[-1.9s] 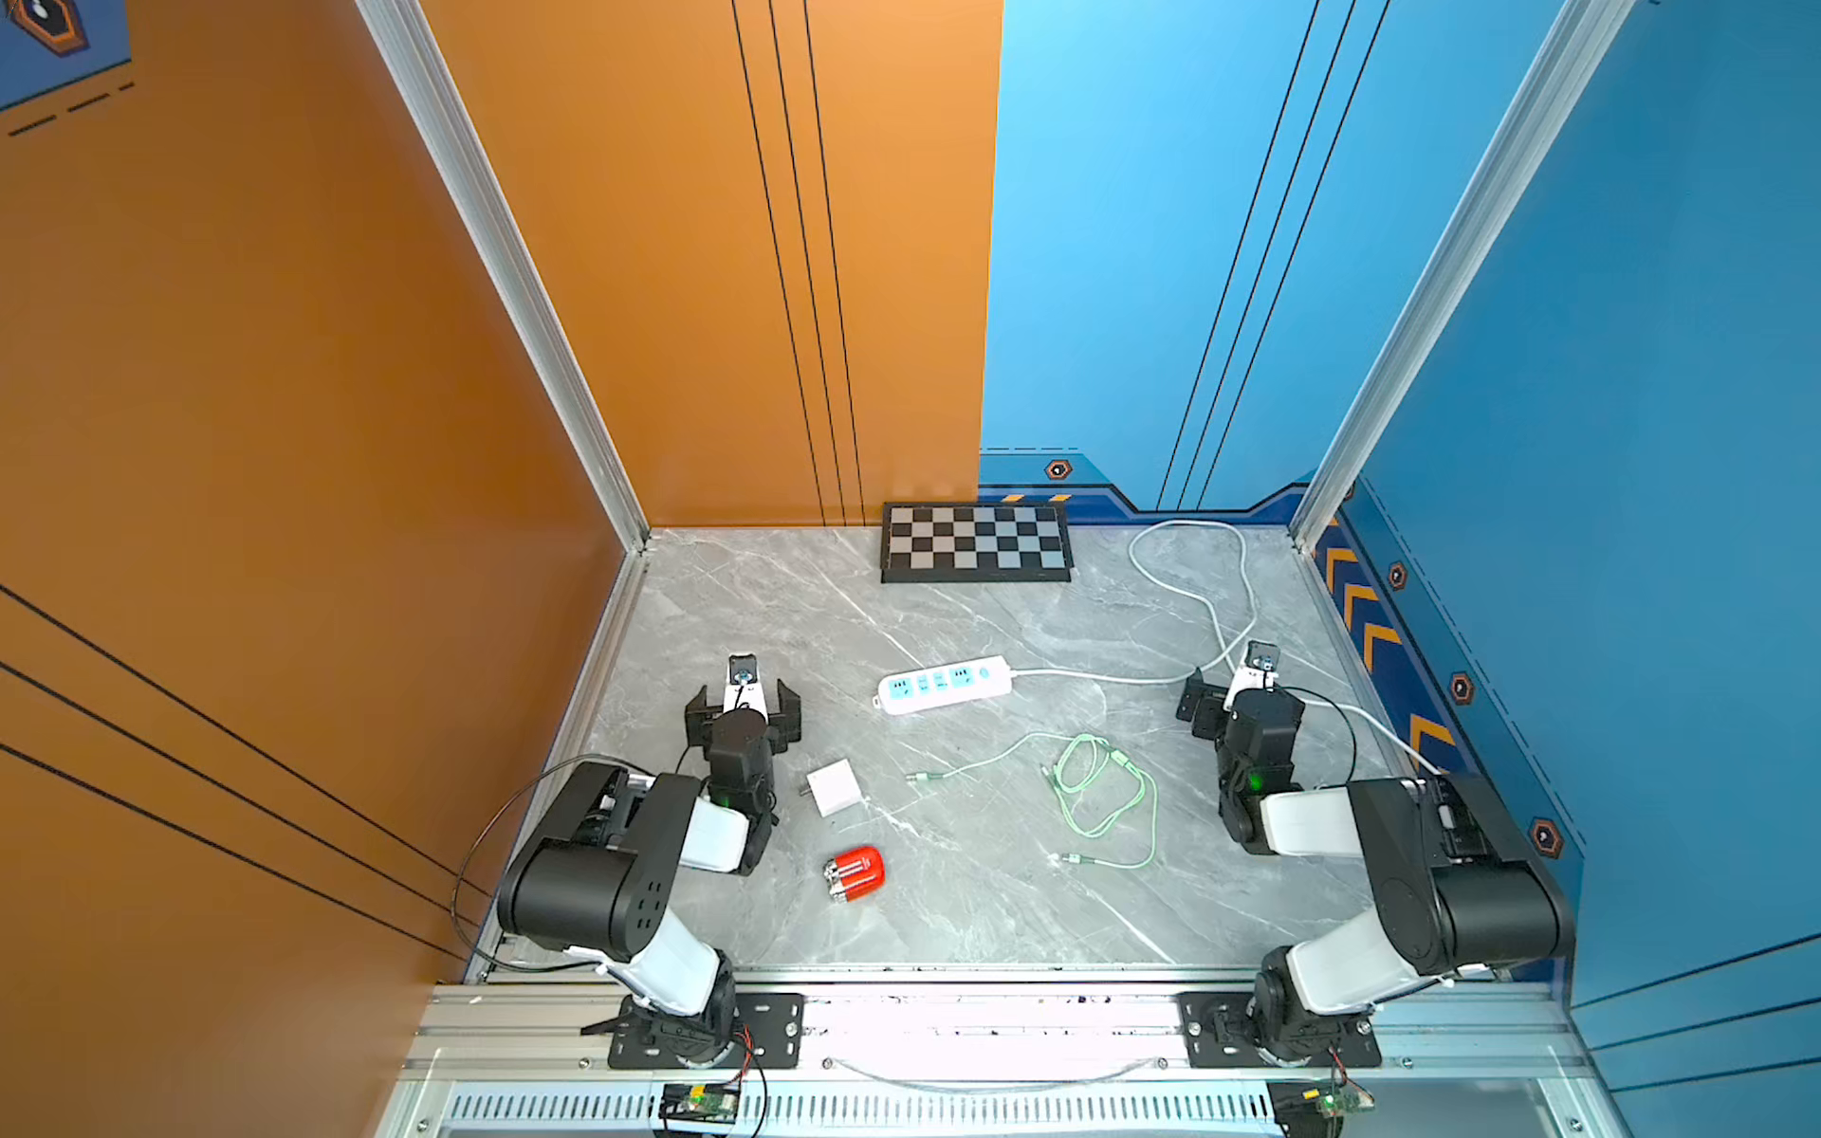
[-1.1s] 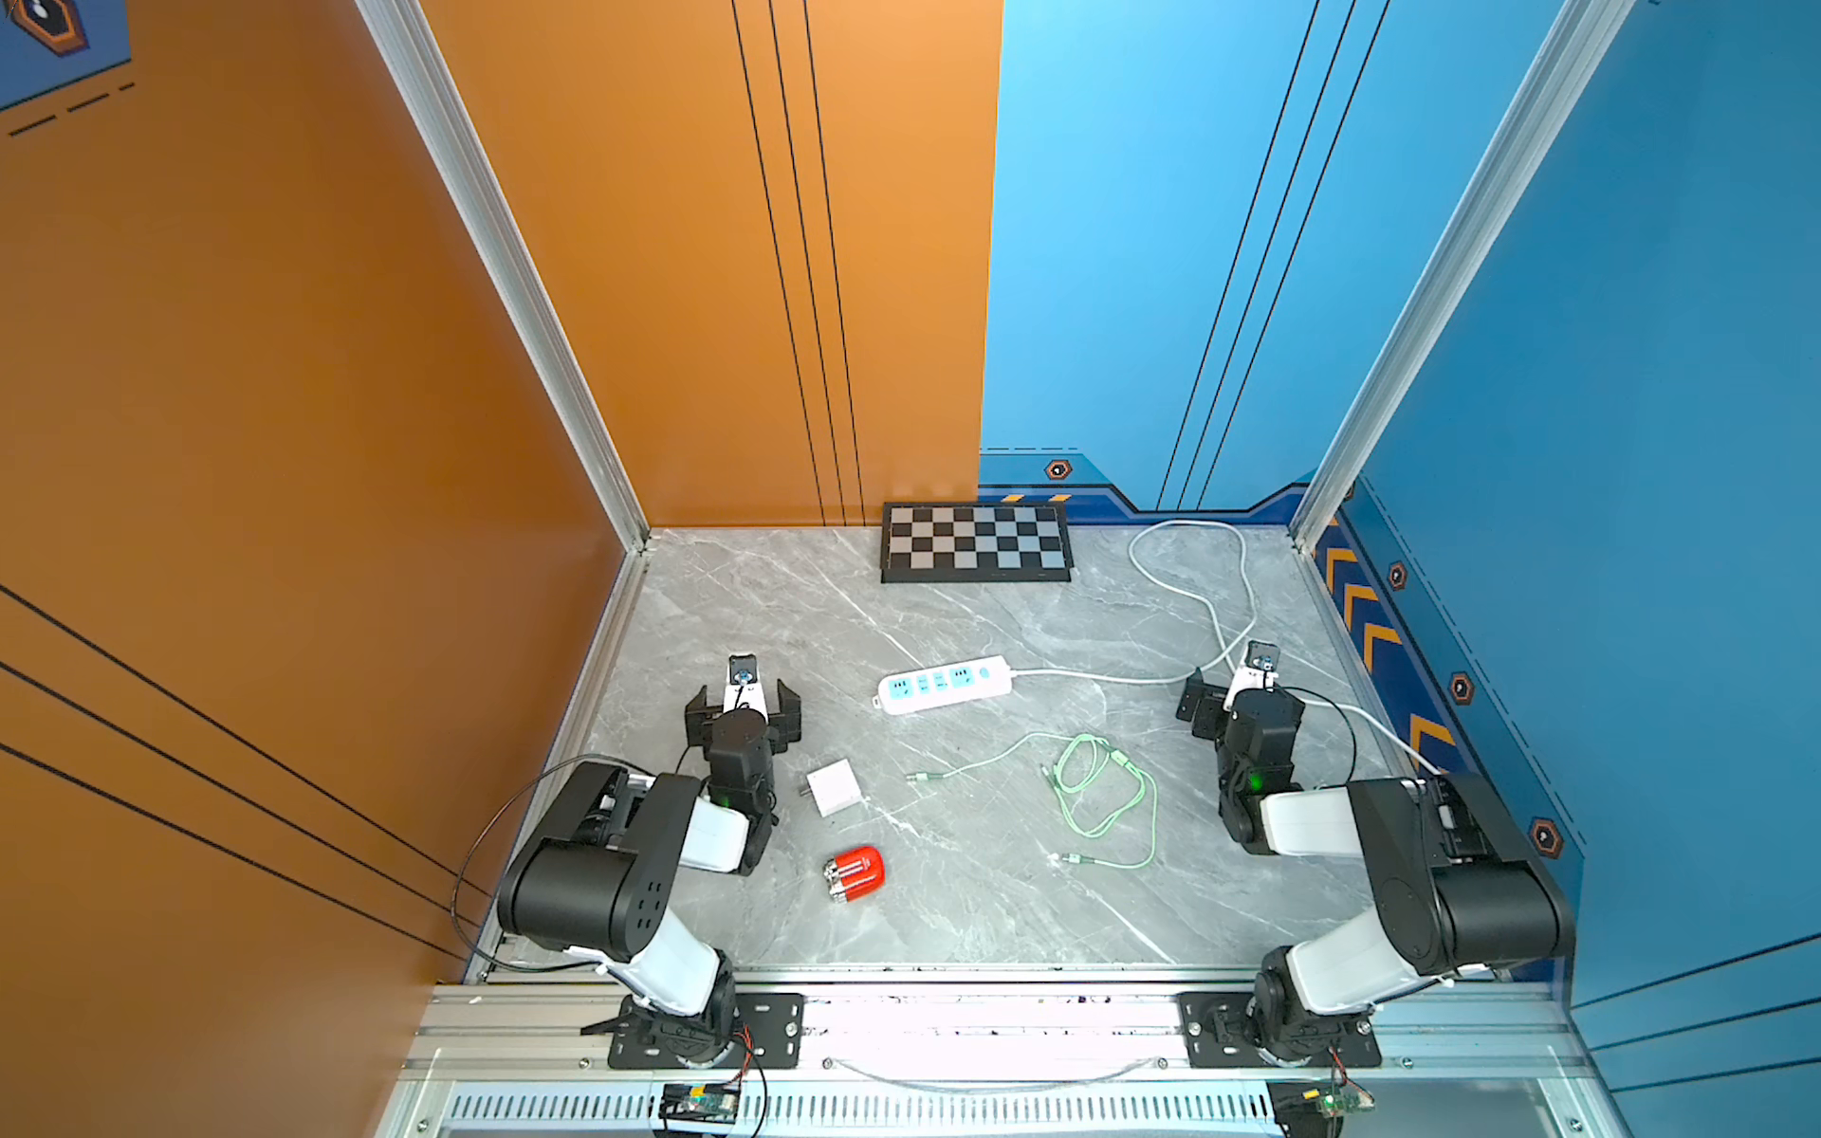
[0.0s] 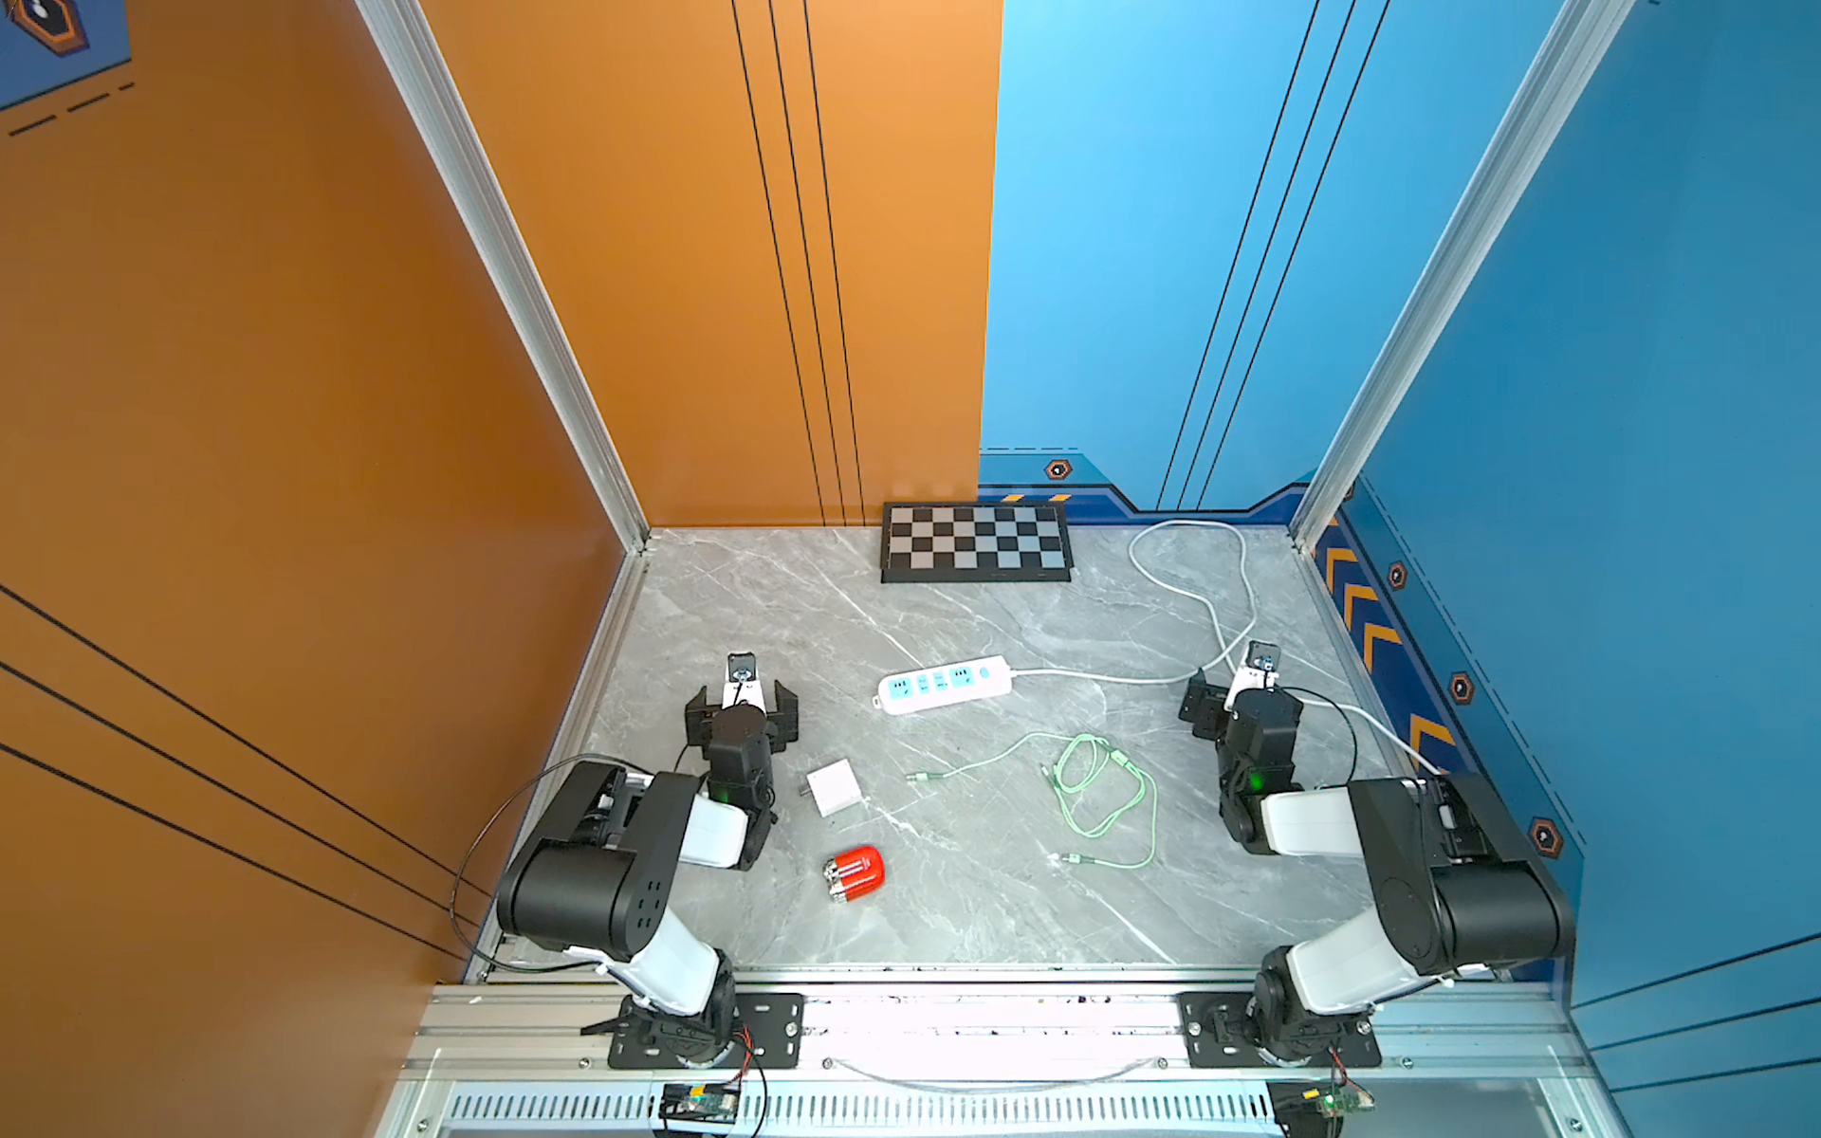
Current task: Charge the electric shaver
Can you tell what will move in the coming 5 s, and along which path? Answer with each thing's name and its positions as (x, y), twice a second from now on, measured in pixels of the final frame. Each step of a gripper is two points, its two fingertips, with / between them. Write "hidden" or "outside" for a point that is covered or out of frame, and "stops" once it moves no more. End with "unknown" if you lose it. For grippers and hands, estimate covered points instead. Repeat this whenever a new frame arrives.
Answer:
robot's left gripper: (706, 689)/(774, 684) (730, 635)/(794, 632) (767, 677)/(825, 673) (749, 728)/(805, 715) (751, 738)/(805, 723) (751, 739)/(805, 723) (761, 739)/(813, 724) (831, 713)/(866, 708) (904, 709)/(922, 712) (911, 706)/(928, 710) (929, 708)/(934, 709)
robot's right gripper: (1201, 673)/(1269, 687) (1128, 635)/(1169, 628) (1013, 760)/(1036, 736) (935, 775)/(949, 749) (922, 779)/(932, 758) (922, 779)/(923, 776) (929, 733)/(931, 730) stops

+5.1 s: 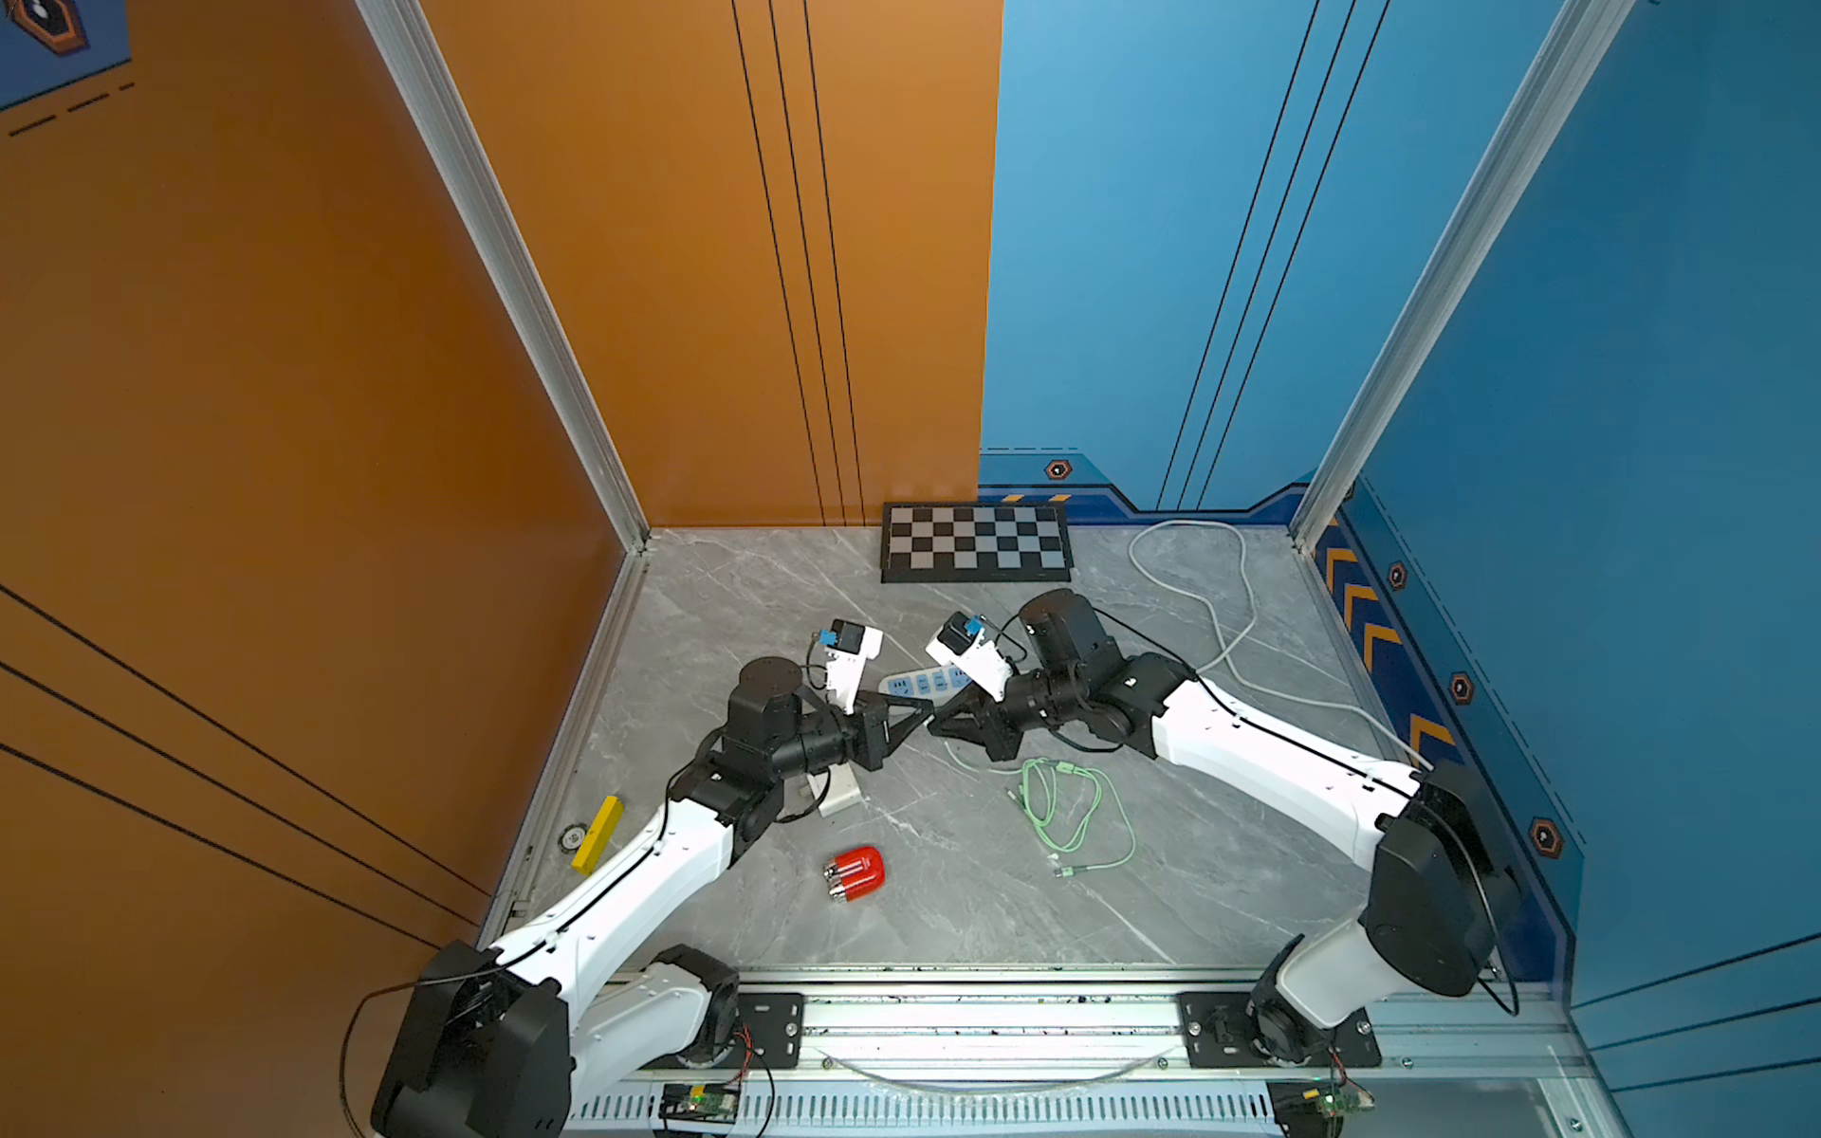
robot's left gripper: (931, 708)/(932, 708) (927, 708)/(929, 709) (917, 708)/(919, 708) (919, 708)/(921, 709) (919, 708)/(921, 708) (918, 706)/(920, 706) (923, 710)/(924, 711) (924, 711)/(926, 711) (894, 715)/(922, 725) (805, 711)/(859, 757) (807, 736)/(838, 800)
robot's right gripper: (931, 727)/(932, 724) (936, 730)/(943, 717) (960, 752)/(971, 734) (936, 740)/(946, 720) (933, 745)/(941, 730) (930, 740)/(938, 726) (931, 740)/(935, 729) (932, 742)/(933, 739) (945, 730)/(947, 727) (999, 746)/(1001, 744) (1008, 751)/(1010, 749)

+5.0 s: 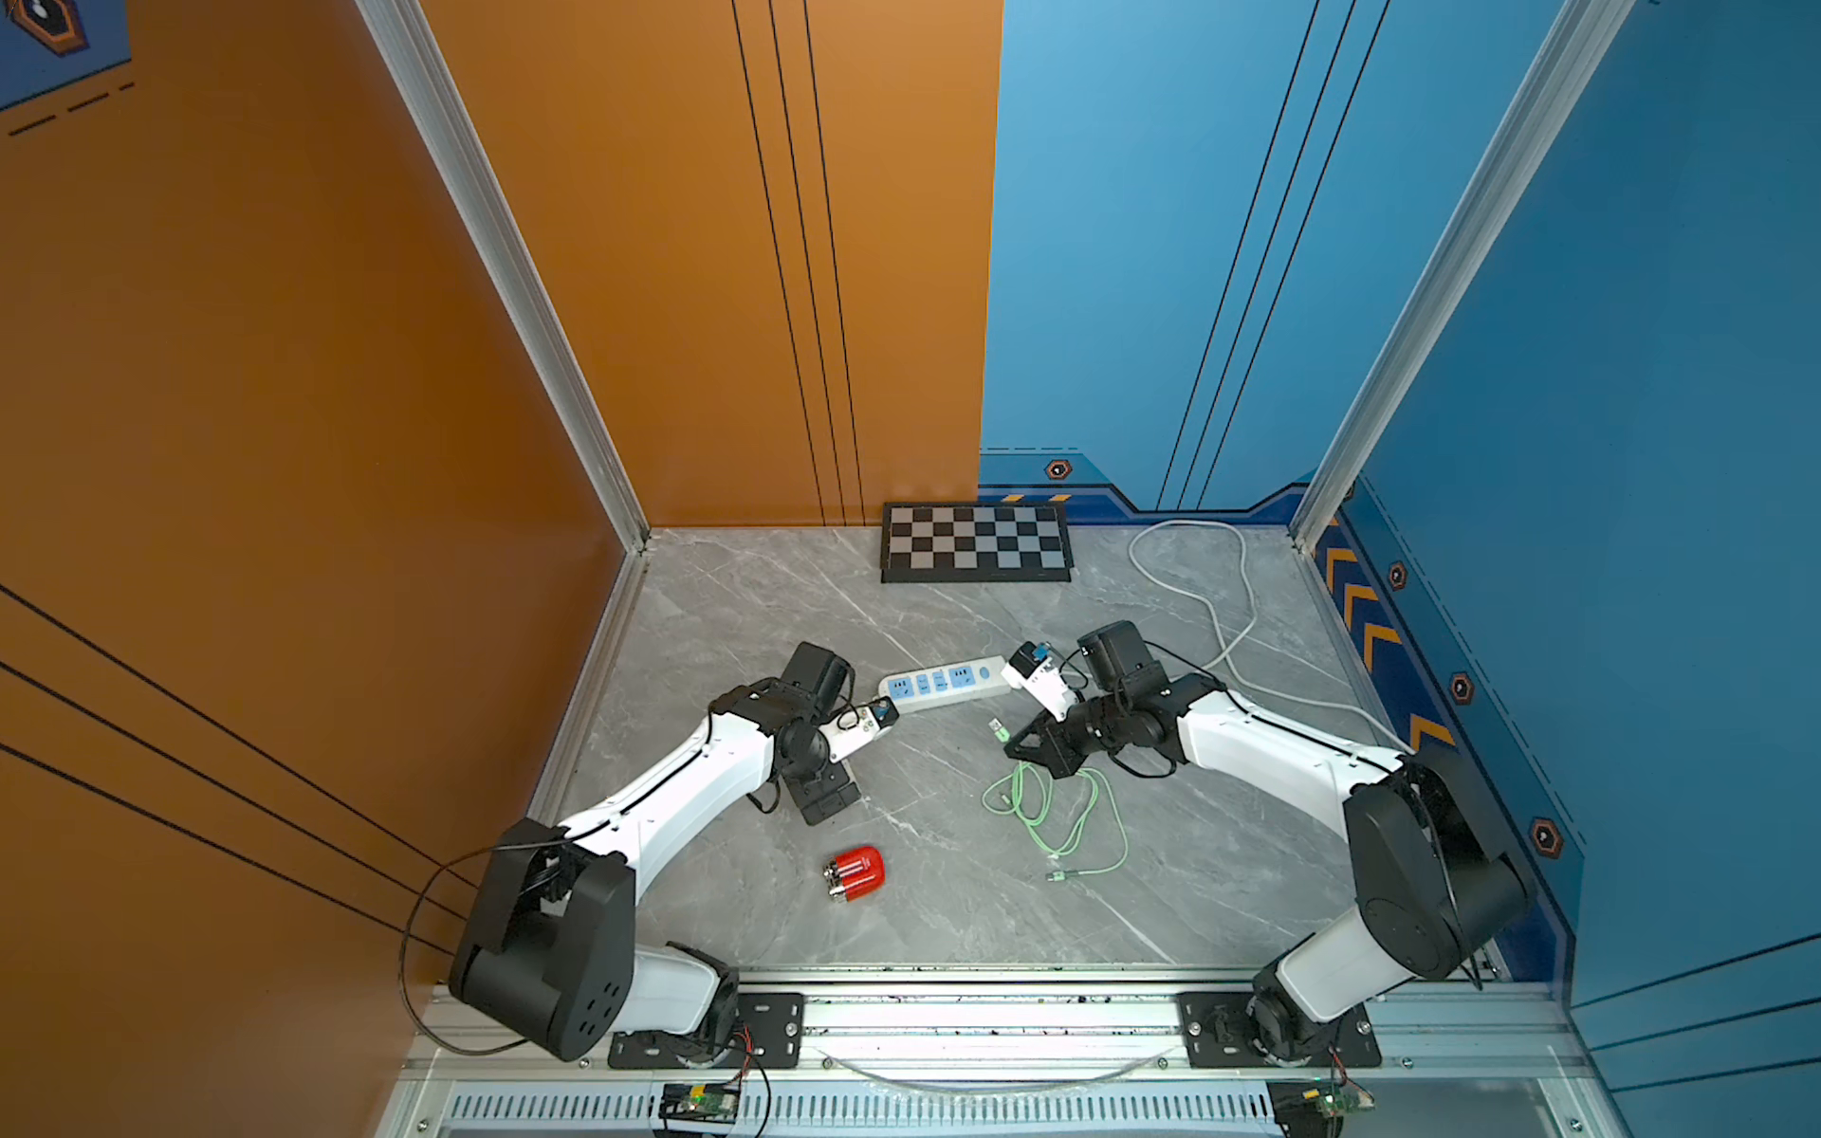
robot's left gripper: (807, 736)/(838, 800) (814, 748)/(841, 811) (823, 762)/(839, 798) (818, 772)/(834, 807) (838, 754)/(852, 796) (853, 774)/(862, 819) (872, 790)/(877, 837) stops
robot's right gripper: (1008, 751)/(1010, 749) (1009, 754)/(1011, 752) (1011, 753)/(1012, 751) (1012, 754)/(1013, 753) (995, 765)/(996, 763) (940, 817)/(940, 814) (926, 827)/(927, 824) (924, 839)/(925, 836) stops

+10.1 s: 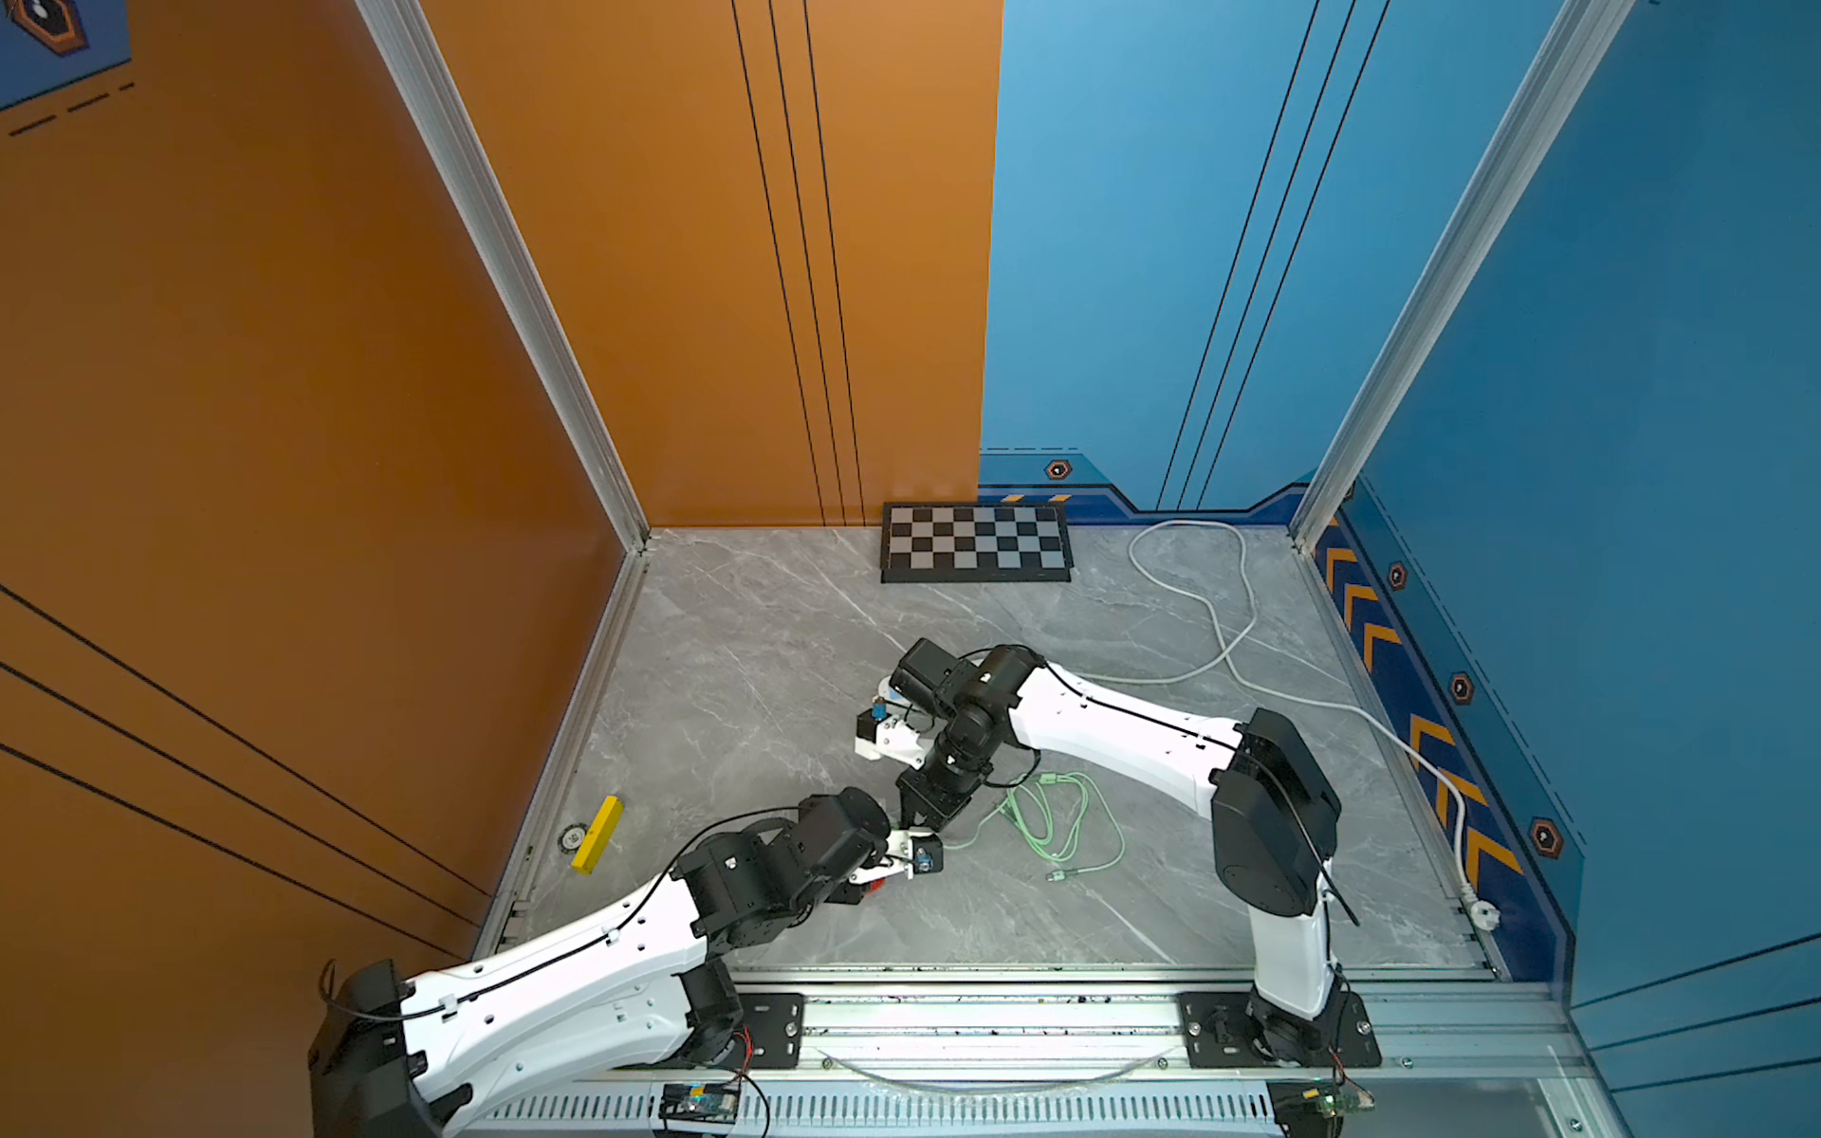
green charging cable: (1044, 819) (1047, 819) (1050, 819) (1050, 814) (1050, 811) (1047, 805) (1050, 805) (1050, 805) (1036, 790) (1013, 765) (1010, 751)
white charger adapter: (888, 825) (891, 819) (896, 808) (928, 780) (944, 753) (959, 743) (965, 742) (969, 737) (978, 698) (982, 657) hidden
robot's left gripper: (865, 800)/(866, 845) (871, 801)/(873, 847) (887, 792)/(893, 837) (922, 762)/(941, 806) (931, 739)/(958, 777) (947, 733)/(975, 772) (955, 733)/(983, 773) (950, 724)/(989, 776) (877, 700)/(944, 756) (783, 702)/(866, 731) (763, 705)/(849, 726)
robot's right gripper: (903, 836)/(905, 834) (910, 831)/(911, 829) (918, 818)/(925, 809) (1022, 704)/(1043, 689) (1002, 793)/(1035, 772) (971, 750)/(1002, 733) (956, 763)/(982, 749) (960, 752)/(974, 744) (977, 695)/(996, 690) (972, 667)/(991, 663) (960, 668)/(979, 663)

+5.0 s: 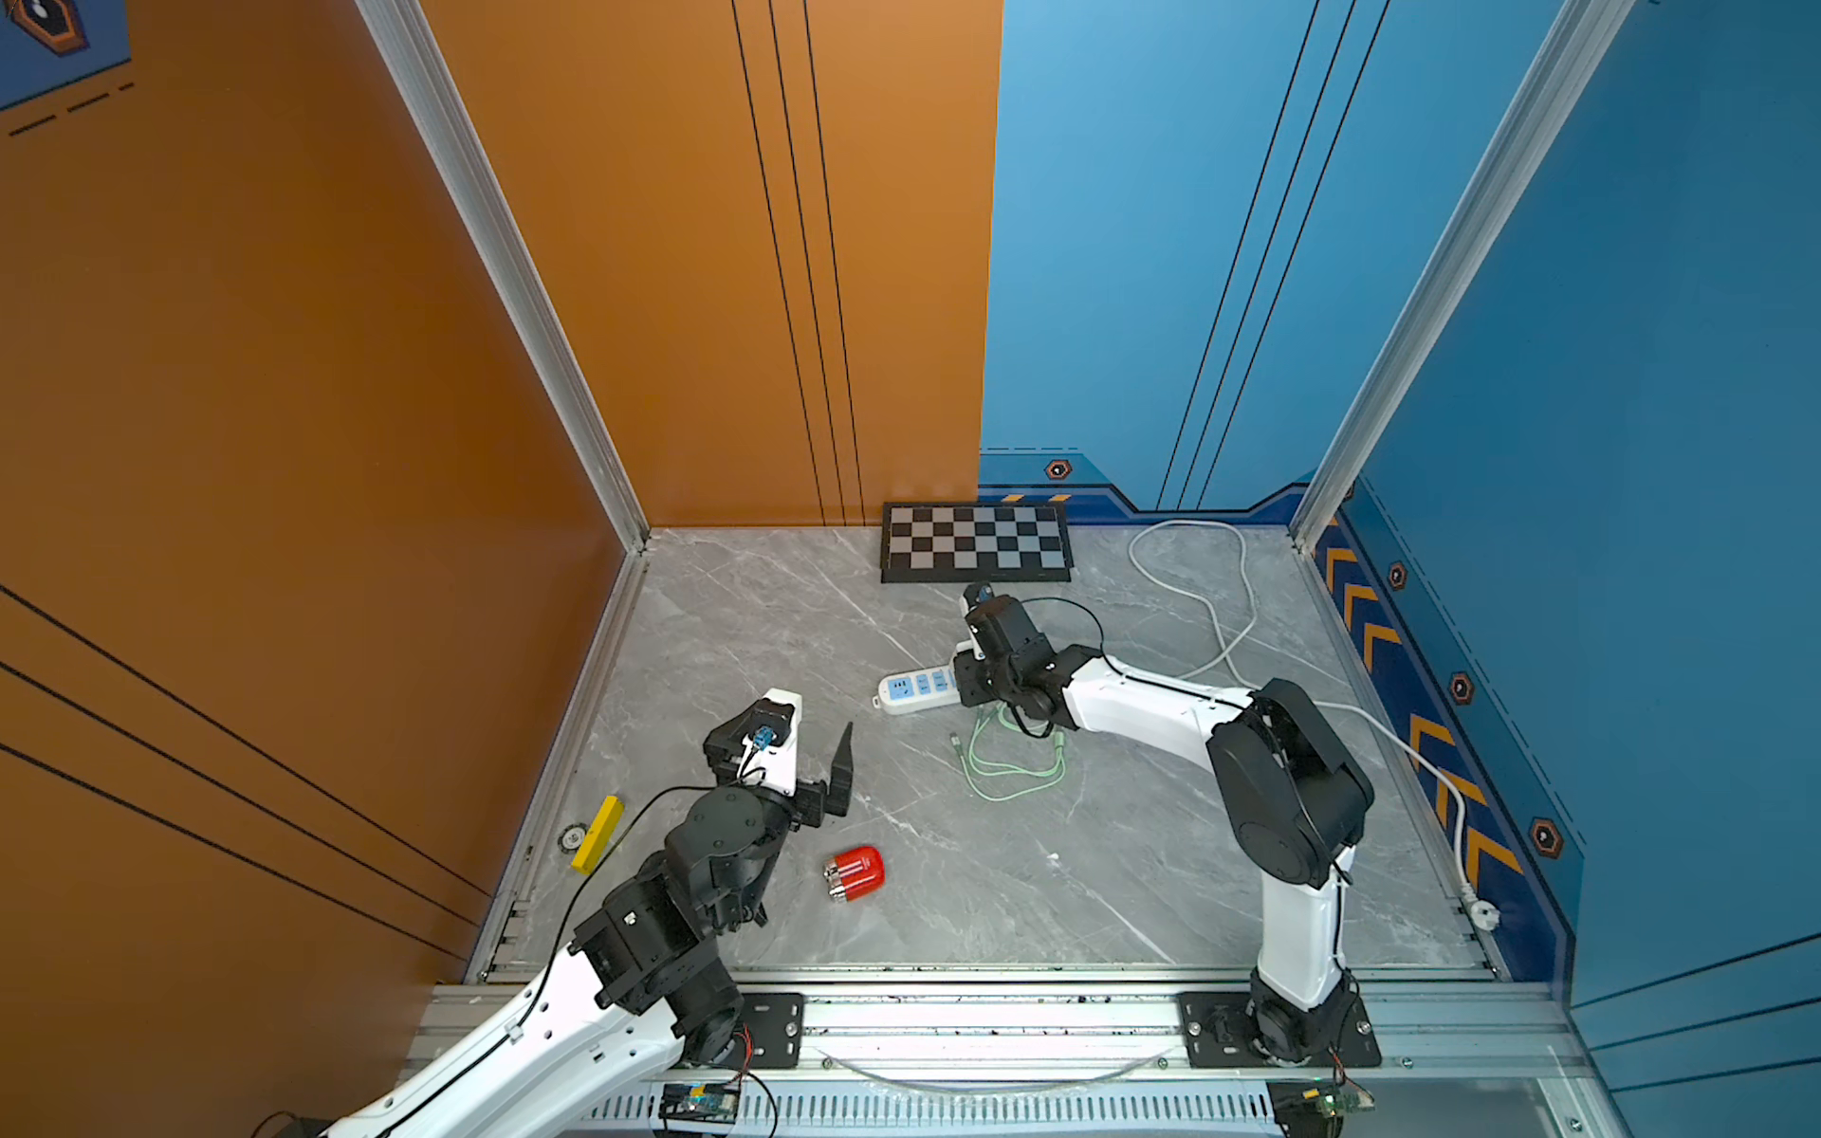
robot's left gripper: (763, 705)/(849, 726) (750, 705)/(838, 724) (753, 704)/(840, 722) (753, 702)/(840, 721) (752, 703)/(839, 721) (749, 704)/(837, 722) (748, 705)/(835, 723) (746, 708)/(833, 726) (731, 723)/(816, 739) stops

